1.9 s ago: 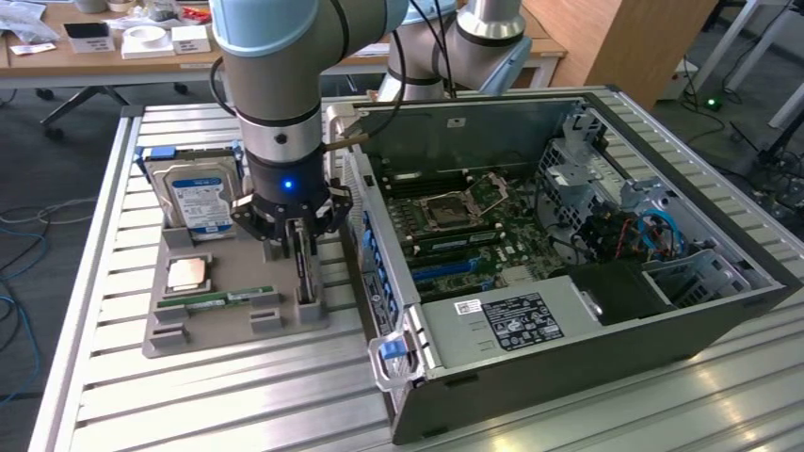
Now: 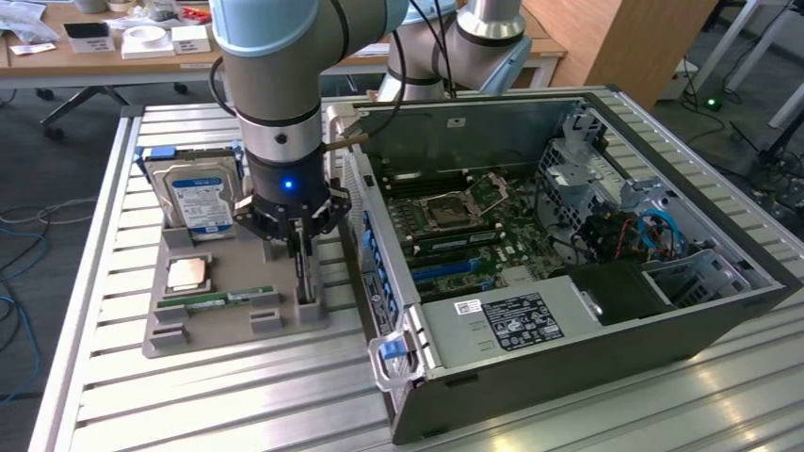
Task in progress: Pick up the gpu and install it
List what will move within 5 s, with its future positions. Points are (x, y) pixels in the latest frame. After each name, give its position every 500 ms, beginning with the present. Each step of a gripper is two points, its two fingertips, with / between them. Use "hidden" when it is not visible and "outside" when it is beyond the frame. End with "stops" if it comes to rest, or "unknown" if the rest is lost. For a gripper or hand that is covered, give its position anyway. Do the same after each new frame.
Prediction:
black graphics card: (301, 257) (301, 257) (301, 257) (301, 257) (301, 255) (301, 249) (300, 240) (298, 228) (296, 211) (295, 194) (294, 182)
black two-finger gripper: (293, 257)/(309, 256) (293, 257)/(309, 256) (293, 257)/(309, 256) (293, 257)/(309, 256) (293, 255)/(309, 253) (292, 247)/(308, 245) (290, 237)/(308, 236) (288, 226)/(307, 225) (286, 209)/(305, 208) (284, 192)/(304, 191) (283, 182)/(303, 180)

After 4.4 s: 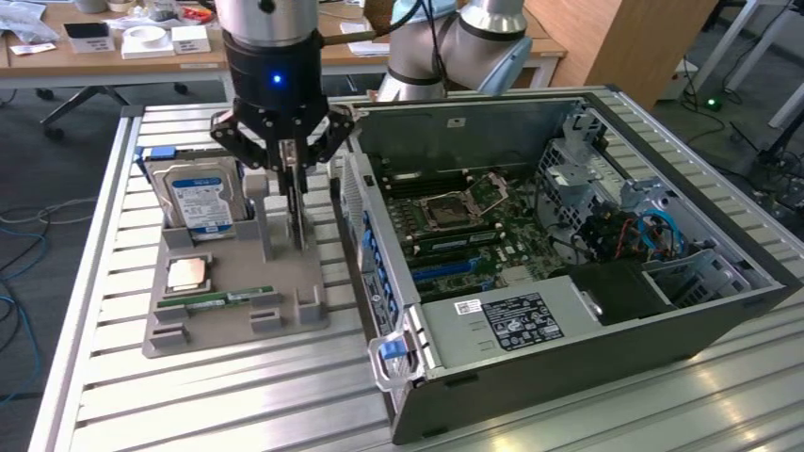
black graphics card: (295, 196) (294, 184) (293, 172) (292, 161) (291, 149) (290, 144) (293, 144) (300, 143) (314, 141) (327, 140) (340, 139)
black two-finger gripper: (284, 195)/(304, 193) (283, 184)/(303, 183) (282, 173)/(302, 172) (280, 162)/(301, 161) (279, 151)/(299, 150) (279, 147)/(299, 146) (282, 146)/(303, 145) (289, 145)/(310, 144) (301, 145)/(322, 143) (314, 144)/(335, 141) (328, 142)/(348, 140)

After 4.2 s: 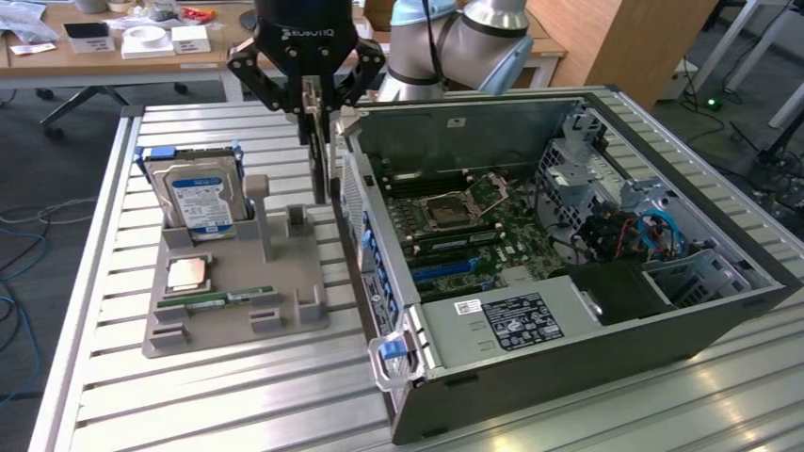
black graphics card: (319, 141) (332, 139) (345, 138) (359, 137) (373, 135) (387, 134) (399, 132) (416, 130) (432, 129) (445, 127) (458, 125)
black two-finger gripper: (306, 144)/(327, 142) (320, 143)/(340, 141) (333, 142)/(353, 139) (347, 141)/(366, 138) (361, 139)/(380, 137) (375, 138)/(393, 135) (388, 137)/(406, 135) (404, 136)/(422, 134) (420, 135)/(438, 132) (433, 134)/(450, 131) (445, 133)/(463, 130)

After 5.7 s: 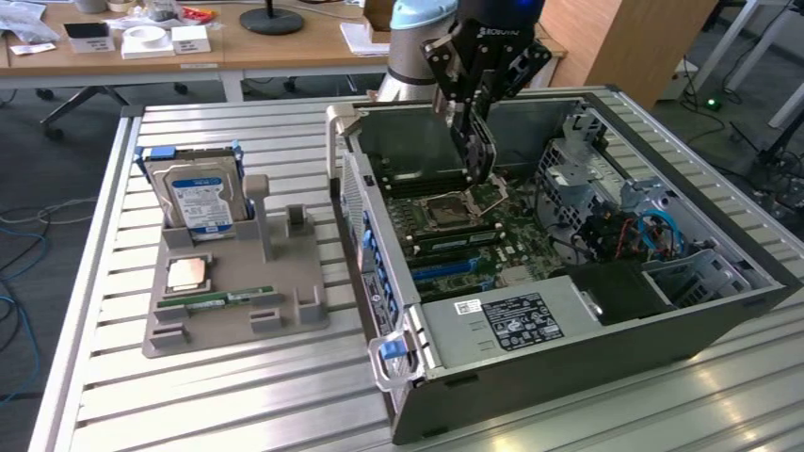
black graphics card: (477, 123) (492, 121) (506, 120) (516, 119) (523, 118) (528, 118) (533, 118) (534, 118) (539, 117) (548, 116) (556, 114)
black two-finger gripper: (466, 132)/(484, 129) (481, 131)/(498, 128) (496, 130)/(512, 127) (507, 129)/(524, 127) (514, 128)/(530, 126) (520, 128)/(535, 126) (525, 128)/(540, 126) (526, 128)/(541, 126) (532, 128)/(547, 125) (541, 127)/(557, 124) (551, 126)/(566, 123)

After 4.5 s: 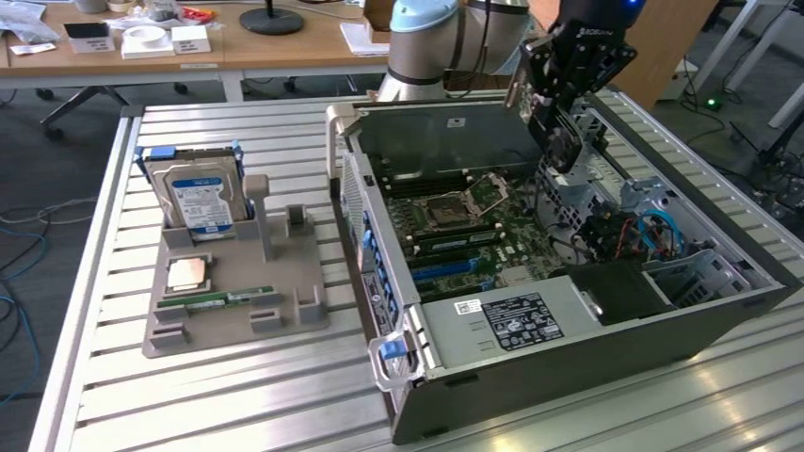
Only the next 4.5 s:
black graphics card: (548, 116) (556, 114) (565, 113) (569, 113) stops
black two-finger gripper: (541, 127)/(557, 124) (551, 126)/(566, 123) (560, 126)/(575, 122) (564, 125)/(579, 121) stops

